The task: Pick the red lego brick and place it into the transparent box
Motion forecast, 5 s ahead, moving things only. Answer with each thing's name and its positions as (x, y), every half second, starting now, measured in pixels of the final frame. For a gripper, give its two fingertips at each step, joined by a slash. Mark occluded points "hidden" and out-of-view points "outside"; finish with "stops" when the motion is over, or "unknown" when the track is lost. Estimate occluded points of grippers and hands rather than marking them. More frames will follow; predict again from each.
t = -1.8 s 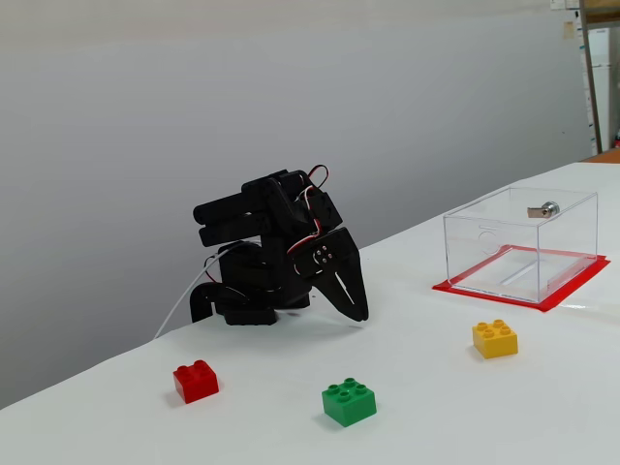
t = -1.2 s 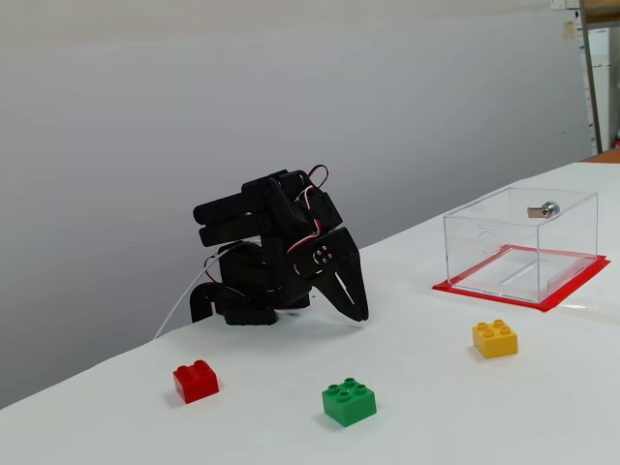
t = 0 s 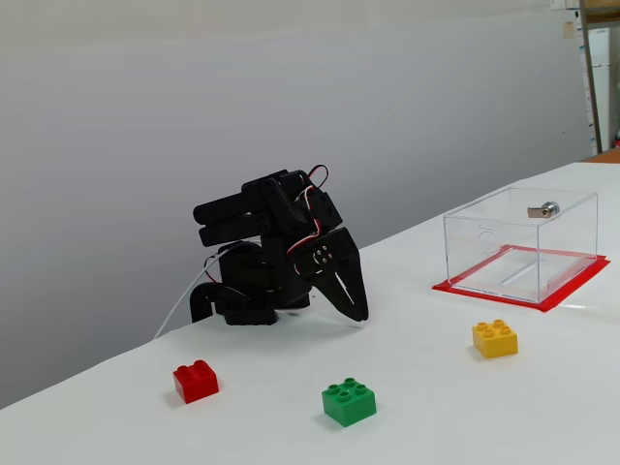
gripper: (351, 333)/(351, 333) (352, 332)/(352, 333) (346, 326)/(346, 326) (308, 319)/(308, 319) (256, 317)/(255, 317) (224, 333)/(223, 333) (208, 344)/(208, 343) (179, 351)/(179, 351) (187, 351)/(167, 341) (185, 355)/(167, 343) (189, 367)/(175, 351)

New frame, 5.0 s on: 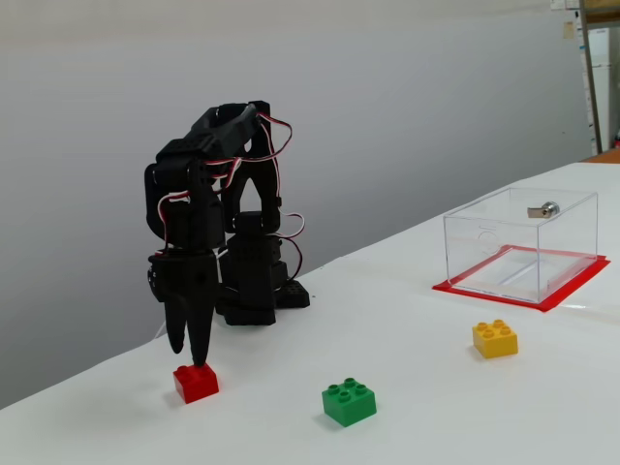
red lego brick: (196, 382) (196, 382) (196, 382) (196, 382) (197, 383) (198, 384) (192, 355) (220, 274) (297, 187) (401, 130) (467, 112)
gripper: (189, 367)/(175, 351) (187, 375)/(171, 360) (200, 385)/(182, 367) (196, 391)/(180, 373) (200, 392)/(184, 374) (201, 392)/(191, 382) (186, 378)/(174, 371) (215, 309)/(187, 313) (303, 220)/(267, 229) (422, 157)/(395, 167) (482, 134)/(472, 142)

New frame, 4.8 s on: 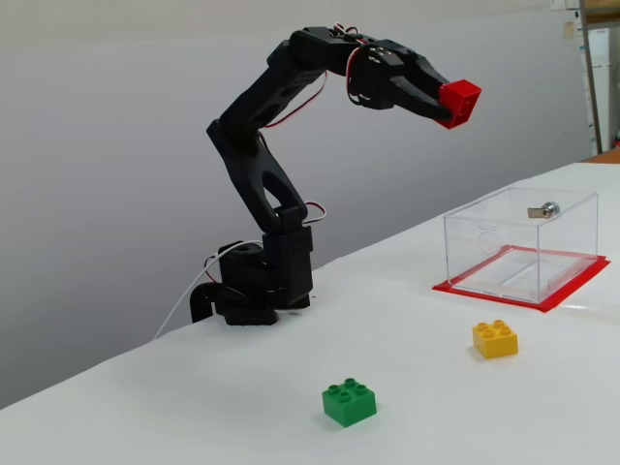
red lego brick: (457, 104) (481, 125) (506, 147) (516, 165) (522, 179) (529, 196) (554, 253) (551, 252) stops
gripper: (467, 141)/(451, 150) (489, 133)/(487, 140) (490, 175)/(494, 181) (498, 180)/(507, 185) (495, 205)/(503, 211) (496, 204)/(504, 210) (494, 203)/(514, 215) (495, 204)/(510, 213) (502, 187)/(502, 187) (516, 137)/(516, 137) (506, 100)/(506, 100)

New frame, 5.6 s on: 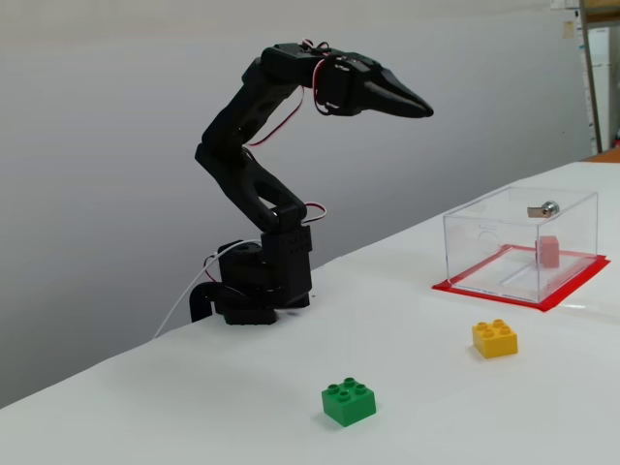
gripper: (424, 147)/(424, 147) (385, 209)/(385, 209) (387, 244)/(387, 244) (389, 288)/(389, 288) (385, 319)/(385, 319) (374, 331)/(374, 331) (351, 333)/(351, 333) stops

